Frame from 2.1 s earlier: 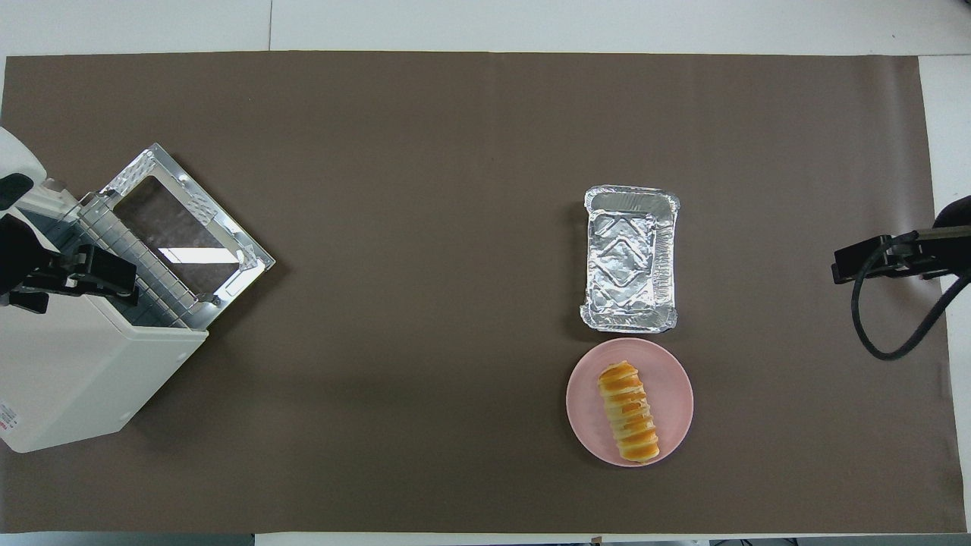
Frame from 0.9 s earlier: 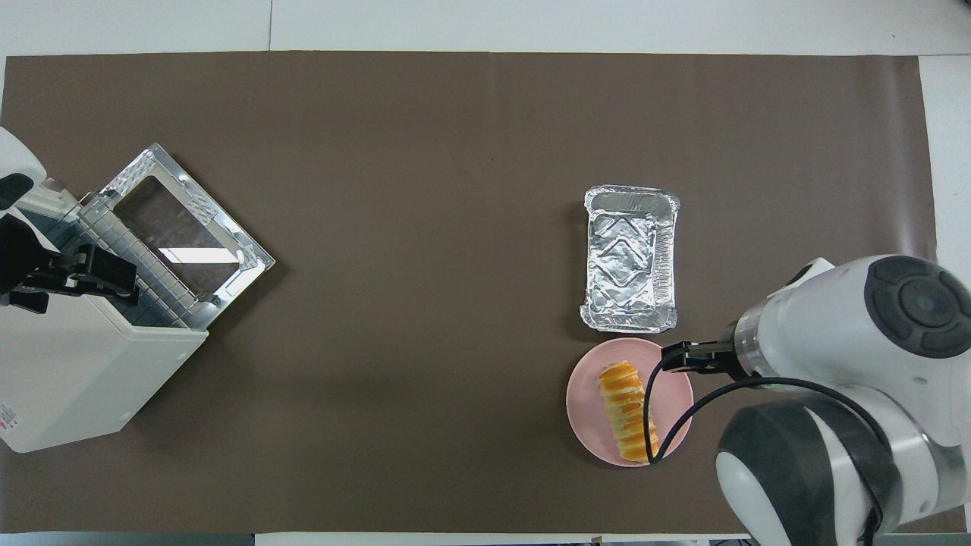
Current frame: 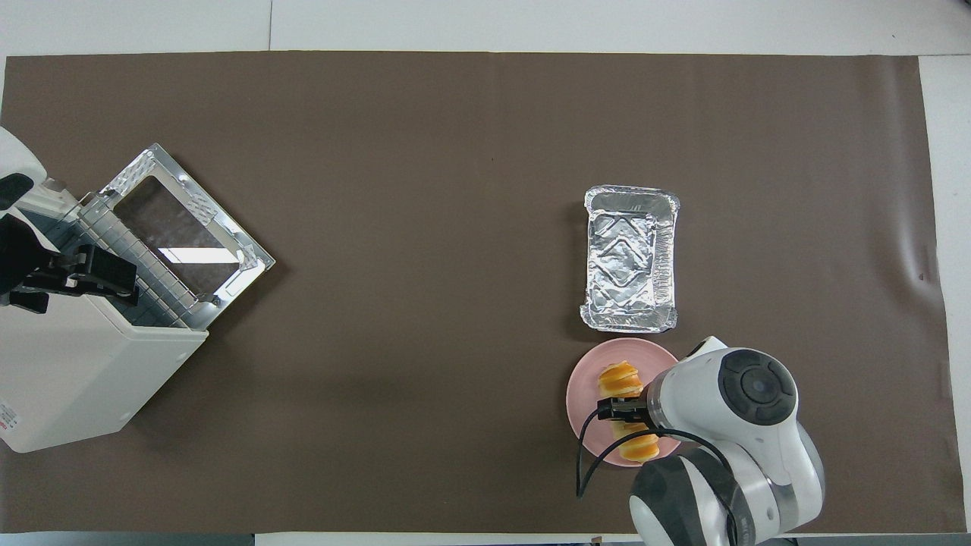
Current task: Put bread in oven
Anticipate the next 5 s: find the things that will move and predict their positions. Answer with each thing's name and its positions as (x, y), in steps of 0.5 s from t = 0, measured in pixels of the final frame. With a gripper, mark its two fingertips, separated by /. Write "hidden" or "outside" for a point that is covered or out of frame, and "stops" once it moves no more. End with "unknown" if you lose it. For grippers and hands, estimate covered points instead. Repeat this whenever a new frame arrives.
golden bread roll: (628, 411) (628, 411) (631, 416) (650, 340) (638, 263) (629, 250) (621, 265) stops
robot's right gripper: (665, 413)/(612, 413) (649, 413)/(618, 413) (637, 419)/(629, 418) (654, 342)/(647, 341) (639, 264)/(633, 263) (633, 251)/(627, 250) (625, 268)/(620, 266) (626, 270)/(613, 267) (668, 263)/(616, 250) (700, 274)/(649, 260) (694, 293)/(662, 284)

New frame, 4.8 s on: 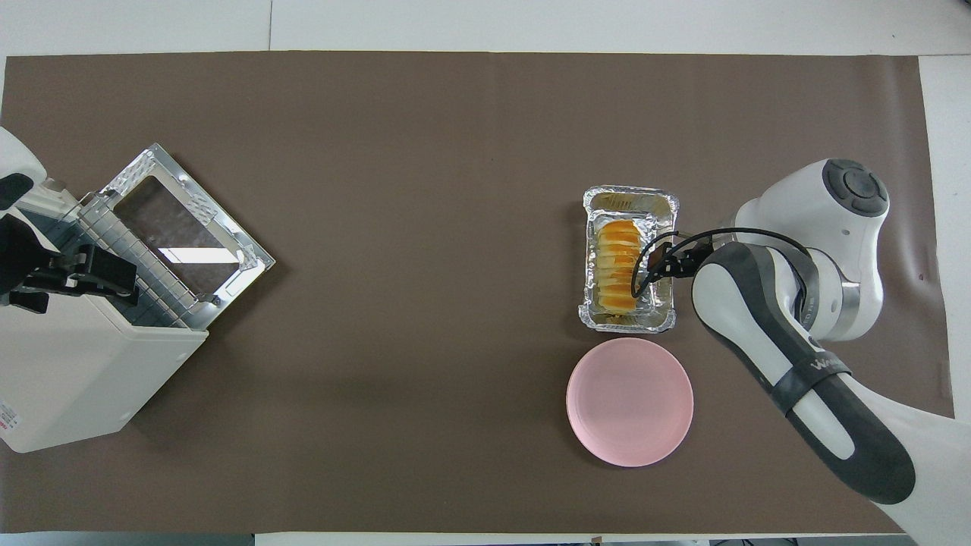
golden bread roll: (617, 267) (628, 267) (605, 255) (466, 258) (422, 255) (423, 243) stops
aluminium foil tray: (628, 259) (639, 261) (613, 248) (468, 252) (420, 249) (423, 237) stops
robot's left gripper: (127, 296)/(41, 303) (127, 296)/(41, 303) (127, 296)/(41, 303) (127, 296)/(41, 303) (127, 296)/(41, 303) (127, 296)/(41, 303) (127, 287)/(41, 295) (174, 257)/(89, 265) (331, 201)/(262, 213) (467, 225)/(407, 230) (498, 258)/(445, 258)
robot's right gripper: (695, 289)/(653, 277) (680, 290)/(668, 287) (654, 278)/(653, 278) (524, 279)/(523, 279) (465, 276)/(464, 276) (464, 265)/(463, 265) (479, 267)/(447, 265) (531, 246)/(471, 247) (692, 250)/(624, 261) (781, 284)/(707, 295) (852, 270)/(775, 274)

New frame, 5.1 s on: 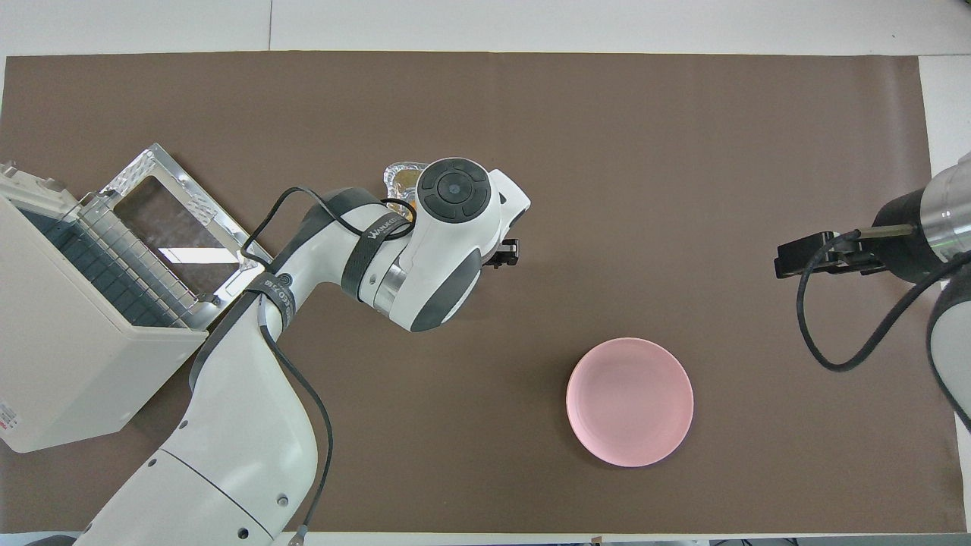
golden bread roll: (425, 243) hidden (372, 232) (218, 213) (158, 227) (122, 252) (107, 274) (106, 284) stops
aluminium foil tray: (426, 237) (426, 237) (367, 228) (215, 207) (151, 222) (112, 247) (101, 268) stops
robot's left gripper: (494, 259)/(447, 259) (468, 258)/(467, 258) (410, 229)/(409, 229) (240, 185)/(239, 185) (192, 196)/(191, 197) (164, 225)/(163, 226) (150, 250)/(149, 251) (142, 266)/(141, 267) (164, 241)/(115, 264) (176, 190)/(104, 208) (134, 239)/(52, 250)
robot's right gripper: (860, 265)/(781, 268) (876, 268)/(794, 272) (885, 268)/(803, 271) (902, 273)/(820, 272) (902, 272)/(819, 268) (910, 259)/(827, 261) stops

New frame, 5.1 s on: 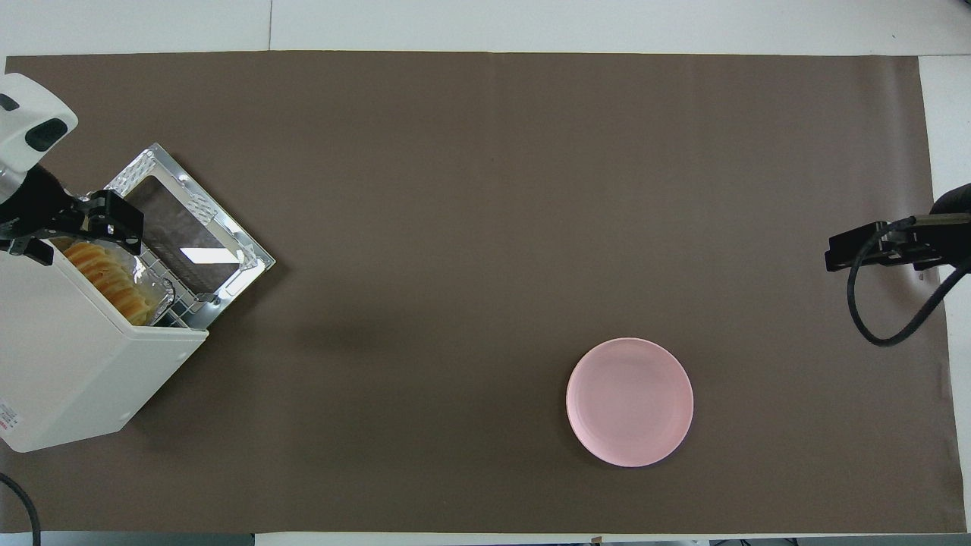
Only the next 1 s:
robot's left gripper: (130, 246)/(47, 256) (138, 289)/(56, 296) (141, 276)/(61, 284)

